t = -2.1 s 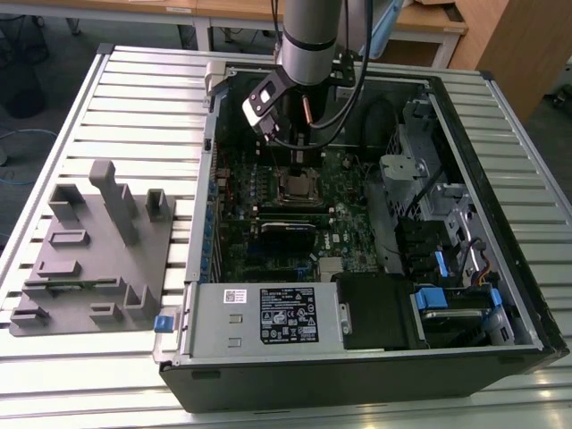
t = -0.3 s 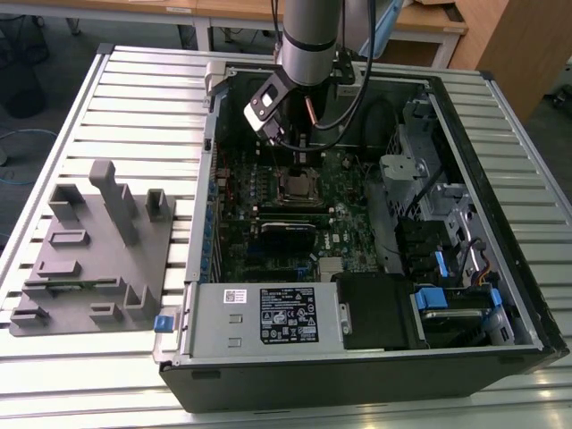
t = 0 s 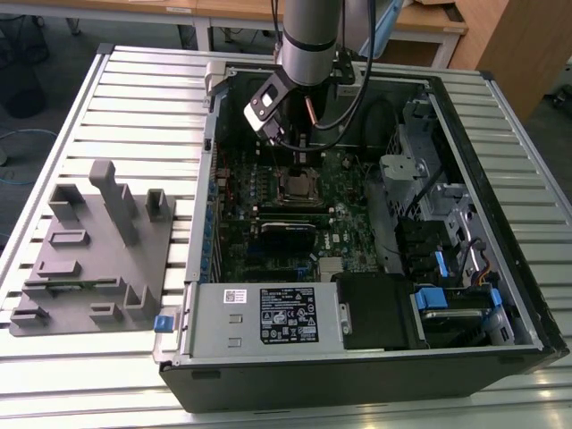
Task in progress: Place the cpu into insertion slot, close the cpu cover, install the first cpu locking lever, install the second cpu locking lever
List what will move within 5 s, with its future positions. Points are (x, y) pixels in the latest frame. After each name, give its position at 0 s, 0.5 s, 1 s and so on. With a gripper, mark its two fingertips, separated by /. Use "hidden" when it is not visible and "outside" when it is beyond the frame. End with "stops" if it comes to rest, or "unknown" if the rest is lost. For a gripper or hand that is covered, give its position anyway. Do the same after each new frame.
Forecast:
black robot gripper: (296, 167)/(299, 172) (296, 168)/(299, 172) (295, 169)/(299, 173) (294, 171)/(299, 174) (294, 172)/(298, 175) (293, 172)/(298, 175) (293, 173)/(297, 176) (292, 174)/(297, 177) stops

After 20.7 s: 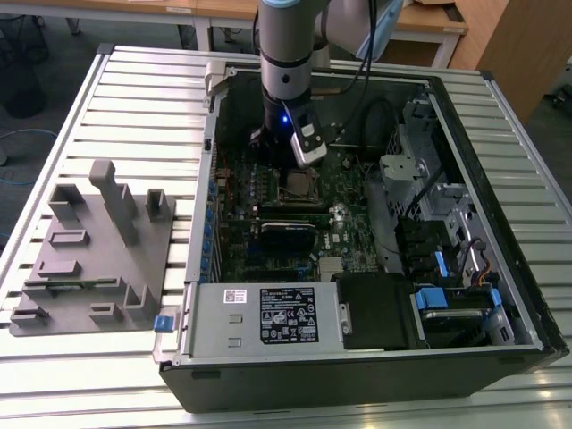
black robot gripper: (281, 187)/(285, 186) (281, 182)/(286, 181) (283, 181)/(287, 181) (286, 182)/(291, 181) (293, 182)/(298, 181) (296, 182)/(300, 181) stops

